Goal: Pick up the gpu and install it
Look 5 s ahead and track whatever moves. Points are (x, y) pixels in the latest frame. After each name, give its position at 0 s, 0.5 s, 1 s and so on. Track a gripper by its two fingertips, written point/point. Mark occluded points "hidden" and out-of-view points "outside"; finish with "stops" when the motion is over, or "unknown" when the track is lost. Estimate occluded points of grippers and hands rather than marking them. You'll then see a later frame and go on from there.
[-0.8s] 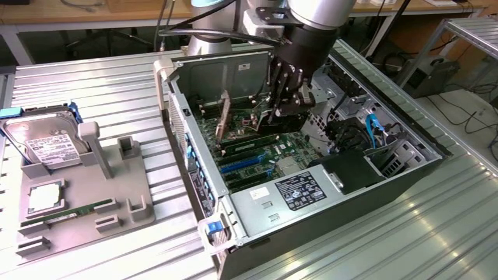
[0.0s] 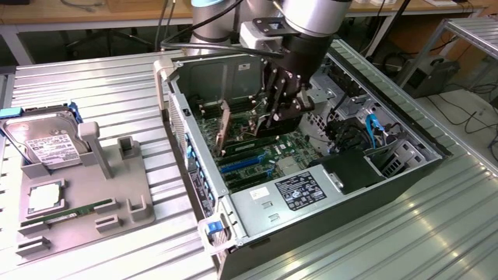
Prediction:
graphics card with metal bracket: (258, 128) (252, 131) (249, 135) (247, 138) (246, 141) (245, 144) (244, 147) (243, 150) (243, 152) (242, 155) (241, 156)
gripper: (268, 119)/(272, 126) (258, 123)/(261, 129) (256, 126)/(259, 132) (255, 129)/(259, 136) (254, 133)/(258, 139) (252, 136)/(255, 143) (250, 140)/(254, 146) (249, 142)/(253, 148) (248, 146)/(252, 152) stops

